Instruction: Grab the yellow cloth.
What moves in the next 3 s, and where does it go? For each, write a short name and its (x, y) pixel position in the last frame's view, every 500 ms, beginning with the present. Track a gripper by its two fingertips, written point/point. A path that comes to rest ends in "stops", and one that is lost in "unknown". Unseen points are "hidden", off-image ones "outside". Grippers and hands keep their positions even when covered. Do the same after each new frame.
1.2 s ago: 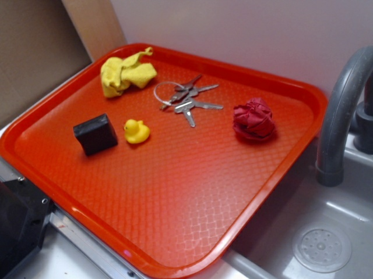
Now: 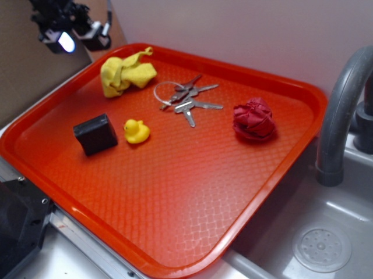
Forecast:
yellow cloth: (126, 73) (126, 73) (126, 73) (128, 72) (118, 60) (104, 41) (96, 29)
robot's right gripper: (63, 49)/(93, 46) (70, 52)/(98, 50) (79, 62)/(108, 61) (115, 83)/(136, 86) (102, 65)/(113, 66) (86, 40)/(96, 40) outside

